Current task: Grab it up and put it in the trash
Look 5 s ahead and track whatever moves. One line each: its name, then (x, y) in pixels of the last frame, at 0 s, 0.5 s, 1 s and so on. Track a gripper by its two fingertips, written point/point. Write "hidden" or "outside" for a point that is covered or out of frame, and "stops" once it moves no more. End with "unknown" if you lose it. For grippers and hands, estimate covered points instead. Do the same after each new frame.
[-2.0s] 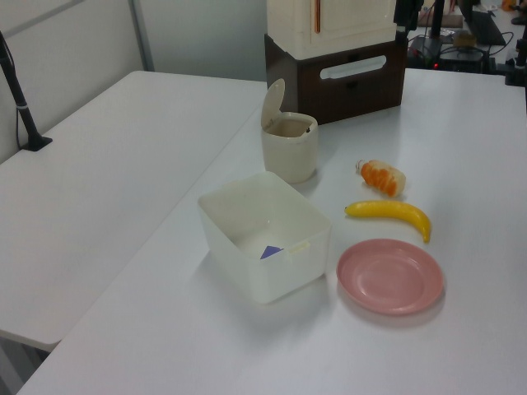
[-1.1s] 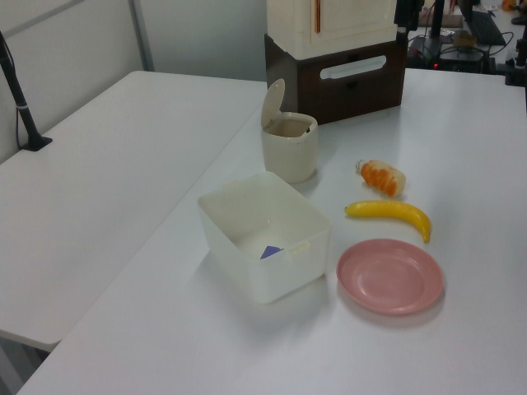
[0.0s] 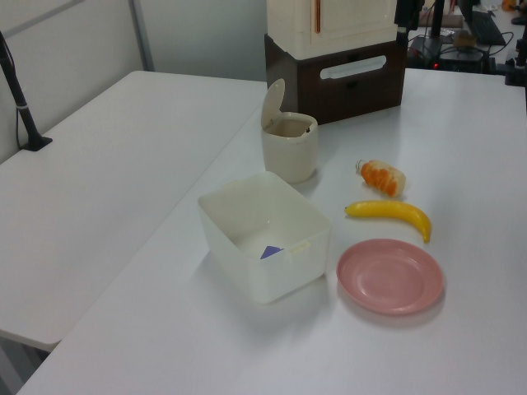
gripper: (412, 30)/(401, 43) (411, 31)/(401, 45) (409, 37)/(399, 51) (395, 66)/(385, 84) (385, 98)/(377, 118) (385, 123)/(376, 143) (380, 128)/(362, 147) (384, 149)/(365, 167) (377, 154)/(359, 172) (377, 161)/(363, 176) (365, 164)/(362, 168)

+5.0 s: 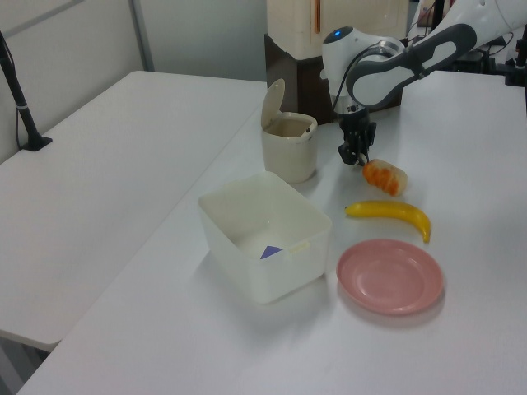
small crumpled paper ball: (361, 160) (338, 117) (305, 103) (290, 113) hidden hidden hidden hidden hidden hidden hidden
gripper: (365, 164)/(361, 167) (340, 124)/(336, 127) (305, 105)/(300, 106) (288, 118)/(283, 120) (299, 110)/(278, 117) (318, 78)/(290, 88) (398, 32)/(380, 49) (427, 10)/(413, 26) (425, 13)/(416, 27) (423, 17)/(419, 31) (421, 23)/(411, 36)

